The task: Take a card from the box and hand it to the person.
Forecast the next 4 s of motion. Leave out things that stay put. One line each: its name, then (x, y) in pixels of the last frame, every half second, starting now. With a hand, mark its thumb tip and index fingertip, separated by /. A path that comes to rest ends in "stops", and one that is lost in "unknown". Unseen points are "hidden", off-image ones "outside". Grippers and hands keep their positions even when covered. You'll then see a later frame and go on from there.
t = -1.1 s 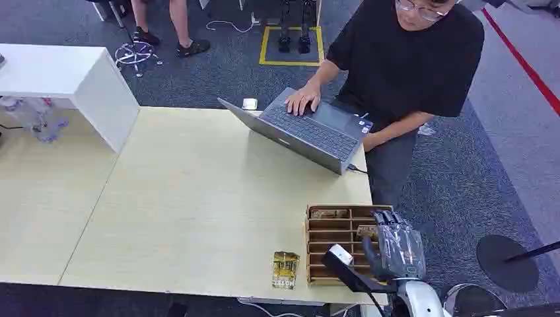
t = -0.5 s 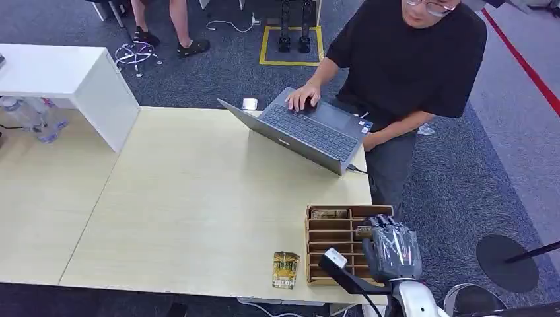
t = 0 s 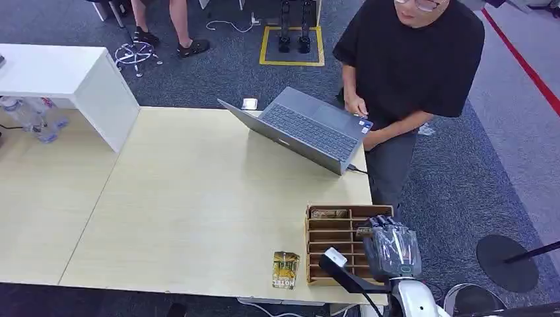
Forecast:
yellow printed card: (369, 233) (369, 232) (370, 231) (370, 230) (376, 218) (381, 198) (421, 182) (444, 179) (456, 185)
five-fingered robot hand: (367, 237)/(367, 225) (367, 234)/(367, 227) (367, 233)/(366, 226) (367, 231)/(366, 224) (377, 218)/(376, 209) (393, 206)/(391, 195) (426, 188)/(423, 176) (448, 184)/(443, 172) (460, 189)/(457, 178)
human hand on the left: (366, 113)/(361, 117) (361, 117)/(357, 125) (361, 118)/(357, 126) (358, 120)/(353, 128) stops
human hand on the right: (361, 137)/(357, 146) (363, 127)/(357, 135) (362, 128)/(357, 137) (361, 134)/(357, 143) (361, 133)/(357, 142) (362, 128)/(357, 136) (362, 126)/(357, 135) (400, 154)/(405, 163) (426, 176)/(440, 190)

